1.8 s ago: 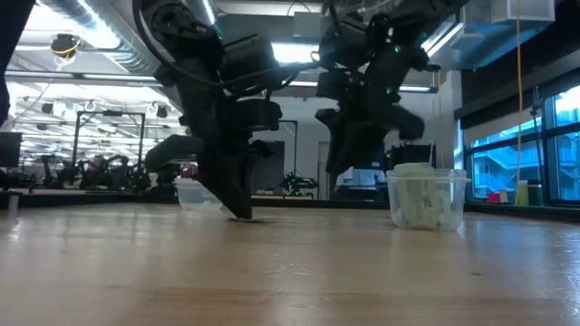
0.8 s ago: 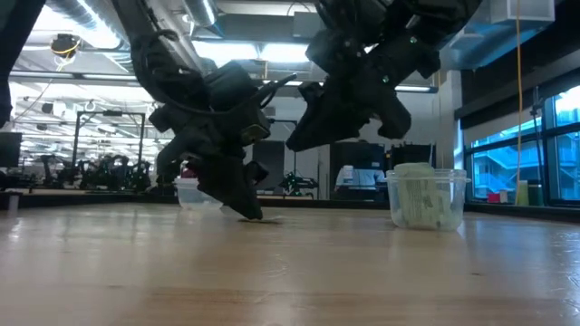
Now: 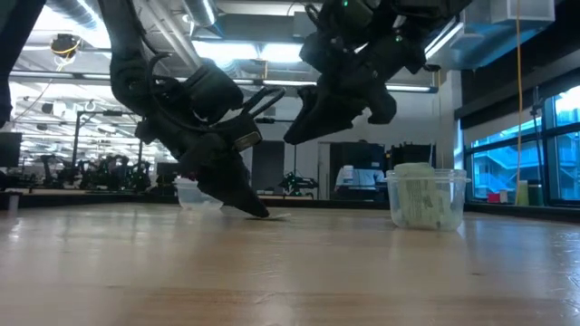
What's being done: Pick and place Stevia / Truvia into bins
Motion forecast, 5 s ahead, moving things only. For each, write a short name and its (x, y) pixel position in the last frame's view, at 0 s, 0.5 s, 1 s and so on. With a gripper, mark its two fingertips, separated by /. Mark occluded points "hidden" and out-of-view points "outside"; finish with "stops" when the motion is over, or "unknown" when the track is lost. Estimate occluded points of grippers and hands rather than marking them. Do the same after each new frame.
robot's left gripper: (255, 228)/(255, 228) (261, 224)/(261, 224) (268, 215)/(268, 215) (269, 215)/(269, 215) (271, 209)/(271, 209) (272, 208)/(272, 208) (272, 208)/(272, 208) (273, 207)/(273, 207) (267, 215)/(267, 215) stops
robot's right gripper: (291, 142)/(287, 140) (301, 148)/(304, 156) (304, 166)/(311, 175) (299, 183)/(308, 192) (300, 184)/(308, 192) (287, 171)/(294, 180) (298, 191)/(307, 199) (290, 204)/(301, 211) (288, 203)/(299, 210) (282, 211)/(293, 220) (277, 206)/(288, 215)

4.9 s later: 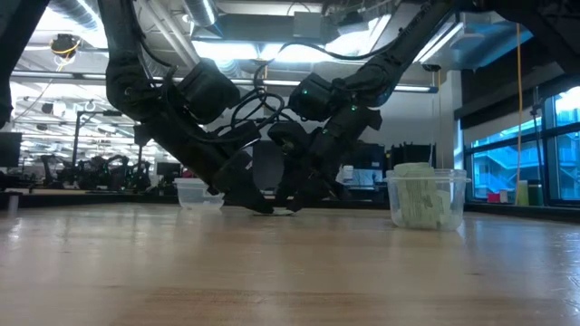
pale green sweetener packet: (274, 213) (274, 212) (274, 213) (277, 211) (341, 151) (404, 147) (421, 175) (424, 187) (429, 197) (432, 206) (432, 208)
robot's left gripper: (266, 216)/(266, 216) (265, 216)/(265, 216) (267, 215)/(267, 215) (273, 182)/(274, 181) (260, 167)/(260, 166) (257, 170)/(258, 170) (258, 170)/(258, 169) (258, 170)/(259, 169) (257, 165)/(258, 165) (202, 117)/(195, 114) (117, 94)/(116, 93)
robot's right gripper: (277, 206)/(287, 215) (280, 209)/(288, 216) (284, 212)/(286, 214) (283, 209)/(284, 210) (347, 138)/(348, 139) (421, 130)/(421, 130) (419, 169)/(419, 169) (428, 178)/(427, 177) (406, 123)/(403, 124) (323, 78)/(321, 83) (284, 83)/(281, 88)

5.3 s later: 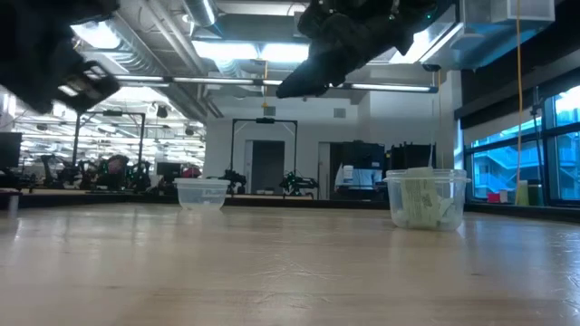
pale green sweetener packet: hidden hidden hidden hidden hidden (135, 221) (190, 219) (231, 218) (249, 217) (264, 217) (273, 216)
robot's left gripper: (43, 104)/(42, 104) outside outside outside outside (78, 231)/(77, 231) (177, 221)/(177, 221) (215, 212)/(215, 212) (240, 224)/(240, 224) (249, 222)/(249, 222) (251, 221)/(251, 221)
robot's right gripper: (280, 88)/(278, 93) (283, 99)/(282, 104) (283, 103)/(282, 108) (282, 102)/(281, 107) (282, 103)/(283, 110) (291, 114)/(292, 122) (290, 139)/(295, 149) (281, 158)/(288, 169) (276, 160)/(285, 175) (278, 187)/(288, 199) (280, 200)/(290, 213)

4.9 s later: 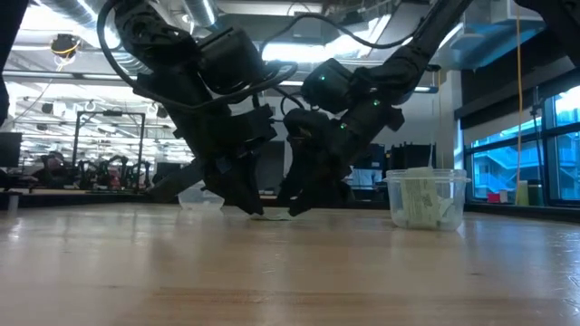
pale green sweetener packet: (273, 216) (276, 215) (277, 215) (274, 216) (301, 181) (347, 149) (390, 156) (432, 163) (432, 177) (432, 192) (432, 200)
robot's left gripper: (251, 221)/(251, 221) (256, 218)/(256, 218) (256, 218)/(256, 218) (260, 215)/(259, 216) (255, 161)/(250, 166) (237, 121)/(236, 120) (218, 114)/(217, 110) (216, 117)/(215, 113) (216, 117)/(215, 113) (216, 117)/(215, 113) (210, 91)/(210, 86)
robot's right gripper: (280, 199)/(290, 212) (279, 207)/(287, 217) (283, 212)/(286, 216) (284, 214)/(284, 214) (286, 188)/(286, 188) (374, 106)/(374, 106) (428, 133)/(428, 133) (429, 156)/(429, 156) (425, 166)/(425, 168) (419, 161)/(422, 169) (393, 85)/(394, 96)

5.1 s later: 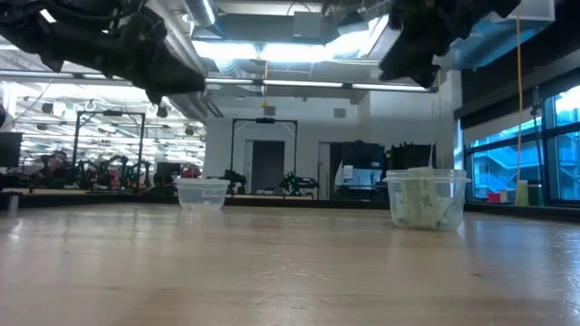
robot's left gripper: (205, 86)/(205, 80) (176, 86)/(175, 80) (161, 84)/(161, 78) (160, 85)/(160, 80) (160, 87)/(160, 81) (163, 104)/(164, 98) stops
robot's right gripper: (382, 69)/(382, 80) (392, 73)/(391, 82) (418, 70)/(416, 79) (436, 76)/(433, 84) (447, 71)/(445, 80) (442, 85)/(440, 93) (441, 95)/(440, 102) stops

